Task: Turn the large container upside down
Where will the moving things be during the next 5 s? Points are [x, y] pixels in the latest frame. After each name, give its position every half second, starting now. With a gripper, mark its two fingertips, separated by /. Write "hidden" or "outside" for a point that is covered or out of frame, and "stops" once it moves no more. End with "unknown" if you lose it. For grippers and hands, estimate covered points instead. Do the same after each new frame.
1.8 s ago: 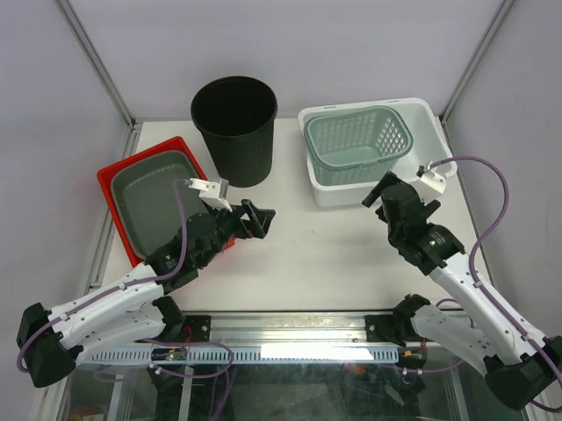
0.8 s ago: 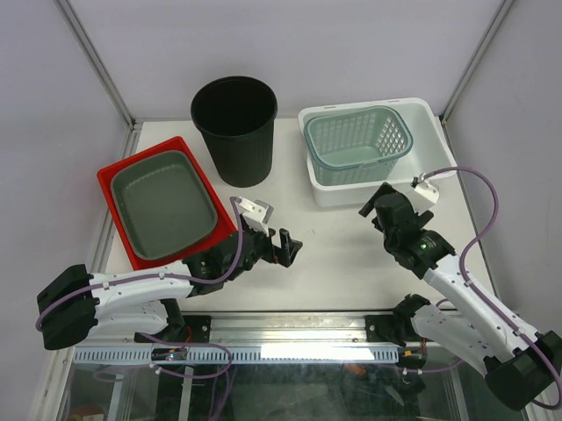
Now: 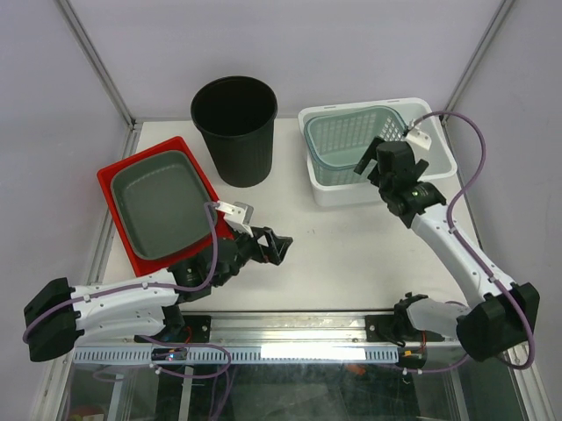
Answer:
pale green perforated basket: [357, 146] [357, 146] [357, 146] [357, 146] [354, 139] [353, 132] [332, 199] [312, 254] [306, 253] stops
robot's left gripper: [265, 229]/[291, 237] [263, 233]/[289, 240] [264, 235]/[289, 244] [266, 233]/[291, 242] [268, 234]/[293, 243] [260, 223]/[287, 230] [214, 211]/[242, 204] [218, 209]/[250, 202] [214, 208]/[244, 199] [189, 202]/[217, 186] [191, 203]/[219, 187]
robot's right gripper: [365, 161]/[394, 176] [353, 149]/[381, 162] [359, 144]/[383, 162] [365, 153]/[380, 167] [380, 160]/[380, 160] [394, 136]/[395, 136] [362, 203]/[362, 203] [343, 241]/[344, 241] [326, 223]/[348, 222] [266, 244]/[291, 234] [260, 264]/[274, 258]

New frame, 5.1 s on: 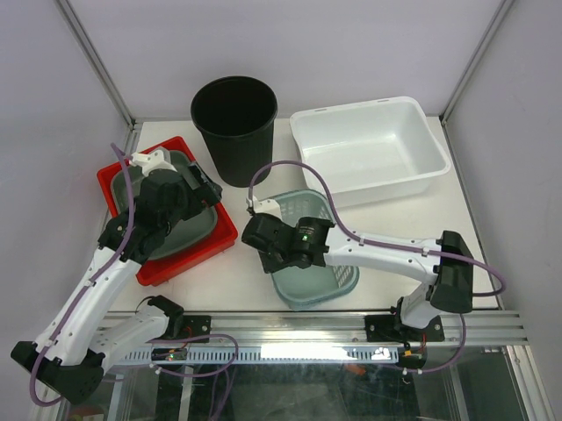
pale green perforated basket: [307, 251] [281, 242] [289, 239] [299, 243] [304, 244] [306, 244] [307, 243] [307, 242] [307, 241] [301, 237] [286, 229]
large white tub: [368, 152] [369, 150] [377, 142] stops
robot's left gripper: [190, 203]/[219, 187] [190, 196]/[218, 182] [208, 192]/[235, 183] [225, 205]/[250, 198] [230, 217]/[252, 208] [246, 231]/[267, 222] [256, 239]/[274, 230] [266, 241]/[280, 232] [270, 242]/[280, 235] [270, 237]/[279, 230] [273, 214]/[279, 208]
robot's right gripper: [265, 263]/[267, 262] [278, 230]/[278, 230] [301, 232]/[302, 232] [313, 235]/[321, 243] [326, 222]/[347, 226] [320, 249]/[339, 244] [332, 243]/[338, 242] [332, 243]/[337, 242] [330, 242]/[336, 241] [331, 242]/[336, 242] [315, 254]/[319, 256]

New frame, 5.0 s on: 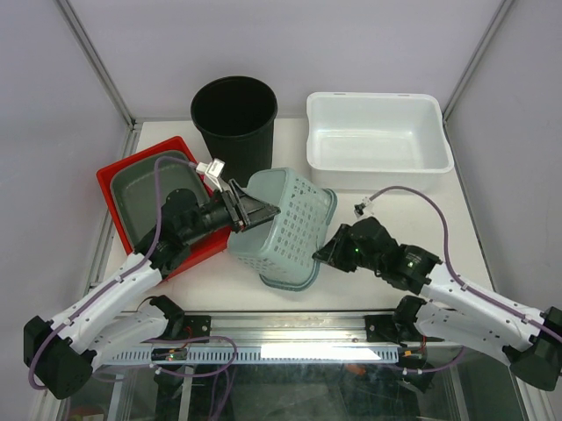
pale green perforated basket: [284, 228] [295, 230] [299, 232] [299, 234] [299, 240] [301, 249] [304, 252] [307, 258] [314, 272] stops
robot's left gripper: [274, 214]/[280, 209] [285, 223]/[293, 217] [273, 201]/[290, 196] [259, 214]/[280, 209] [257, 219]/[279, 214] [260, 220]/[283, 215] [249, 222]/[271, 216] [241, 240]/[263, 231] [251, 237]/[274, 229] [238, 220]/[262, 210] [219, 216]/[243, 202]
robot's right gripper: [314, 255]/[318, 257] [319, 258]/[333, 268] [348, 216]/[373, 224] [328, 186]/[348, 188] [337, 198]/[342, 198] [352, 230]/[353, 230] [330, 200]/[345, 201] [315, 196]/[328, 197] [342, 224]/[358, 225] [324, 160]/[348, 163] [305, 132]/[326, 135]

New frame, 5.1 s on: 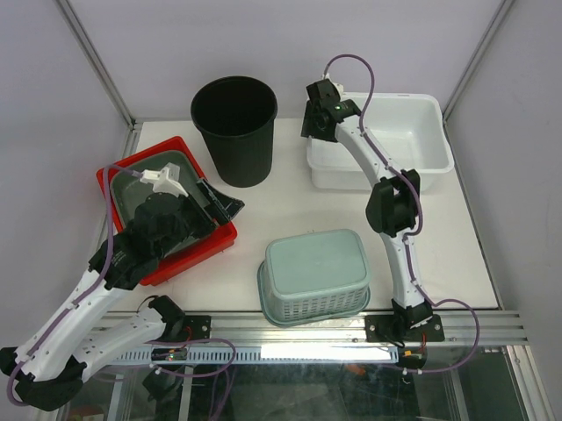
pale green perforated basket: [315, 276] [315, 276] [315, 276] [315, 276] [315, 276] [315, 276] [315, 276] [315, 276] [317, 276] [327, 276] [394, 252]
large white tub: [377, 141] [381, 140] [375, 134] [330, 115] [293, 115] [317, 121] [338, 137] [338, 152] [335, 166] stops
black bucket: [236, 131] [236, 131] [236, 131] [233, 131] [219, 131] stops
robot's left gripper: [219, 216]/[242, 202] [221, 217]/[245, 203] [223, 216]/[246, 202] [221, 215]/[245, 202] [219, 216]/[242, 204] [221, 216]/[246, 204] [224, 215]/[249, 204] [230, 214]/[255, 203] [241, 227]/[264, 220] [273, 263]/[293, 258] [352, 211]/[372, 209]
robot's right gripper: [310, 135]/[327, 138] [310, 131]/[322, 133] [314, 135]/[317, 135] [301, 80]/[303, 82] [307, 75]/[307, 78] [359, 73]/[357, 76] [400, 108]/[393, 120] [405, 132]/[416, 153] [376, 133]/[398, 145] [357, 155]/[383, 161] [398, 145]/[432, 152]

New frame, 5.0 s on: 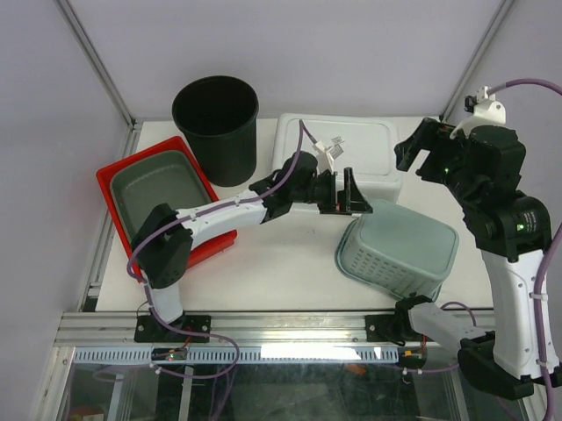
pale green perforated basket: [398, 251] [398, 251] [412, 253] [432, 255] stops
large white tub: [335, 166] [335, 166] [335, 166] [335, 166] [350, 160] [376, 149] stops
black bucket: [219, 131] [219, 131] [219, 131] [219, 131] [219, 131] [219, 131] [219, 131] [220, 134] [251, 173] [284, 214] [295, 222]
robot's left gripper: [350, 210]/[370, 207] [249, 154]/[276, 150] [216, 156]/[247, 149] [203, 166]/[234, 156] [179, 166]/[210, 151] [200, 127]/[235, 116] [229, 108]/[262, 108] [257, 117]/[258, 117] [267, 104]/[268, 104] [276, 169]/[277, 169] [276, 185]/[287, 180]
robot's right gripper: [398, 146]/[432, 153] [324, 204]/[351, 200] [341, 232]/[369, 233] [287, 191]/[301, 188] [262, 173]/[262, 173] [307, 157]/[313, 157] [328, 175]/[349, 175] [344, 183]/[366, 185] [350, 176]/[377, 179] [355, 177]/[375, 189] [354, 209]/[370, 225]

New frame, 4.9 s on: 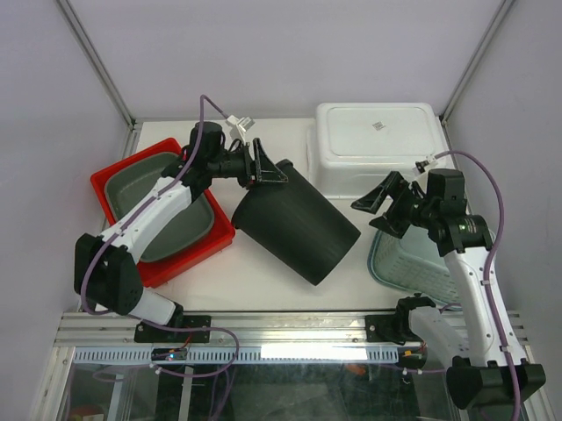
black bucket: [295, 222] [296, 219] [294, 218] [295, 226] [296, 221] [285, 210] [271, 205] [248, 173] [227, 138] stops
robot's left gripper: [279, 183]/[287, 179] [259, 174]/[277, 174] [263, 177]/[266, 177] [257, 180]/[261, 180] [274, 183]/[276, 183] [262, 147]/[278, 144] [197, 147]/[226, 139] [174, 210]/[201, 195] [191, 224]/[213, 214] [200, 227]/[215, 222] [213, 213]/[214, 213]
robot's right gripper: [353, 205]/[370, 221] [352, 234]/[361, 247] [350, 234]/[350, 234] [348, 199]/[348, 199] [291, 183]/[291, 183] [315, 192]/[324, 193] [300, 253]/[310, 251] [255, 193]/[267, 194] [253, 159]/[266, 162] [311, 172]/[329, 175] [328, 187]/[347, 190]

